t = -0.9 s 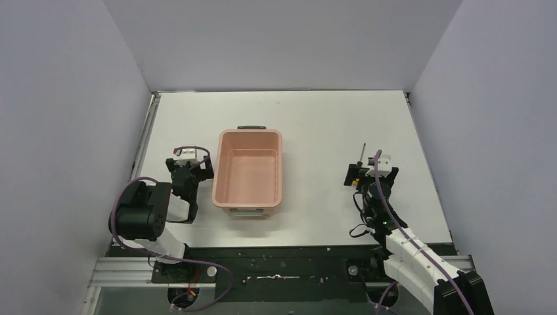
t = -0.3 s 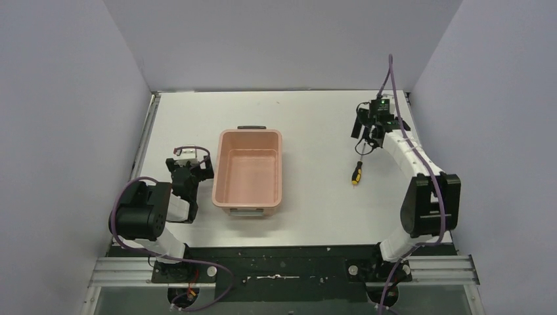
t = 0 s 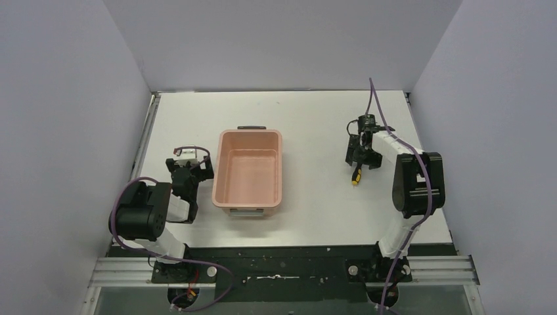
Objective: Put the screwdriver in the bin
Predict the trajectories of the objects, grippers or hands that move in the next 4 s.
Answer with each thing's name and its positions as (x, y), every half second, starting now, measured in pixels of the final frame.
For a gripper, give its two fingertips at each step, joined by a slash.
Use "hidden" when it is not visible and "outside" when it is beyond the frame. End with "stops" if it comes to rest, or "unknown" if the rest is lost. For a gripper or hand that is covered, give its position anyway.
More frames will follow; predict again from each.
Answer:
yellow and black screwdriver: (359, 164) (363, 155) (372, 127) (271, 133) (256, 162) (255, 183) stops
right gripper: (349, 162)/(378, 166) (359, 159)/(367, 160) (367, 131)/(376, 133) (269, 141)/(279, 141) (255, 172)/(264, 170) (250, 189)/(269, 183) (233, 147)/(272, 133) (291, 142)/(333, 131) (335, 155)/(376, 152)

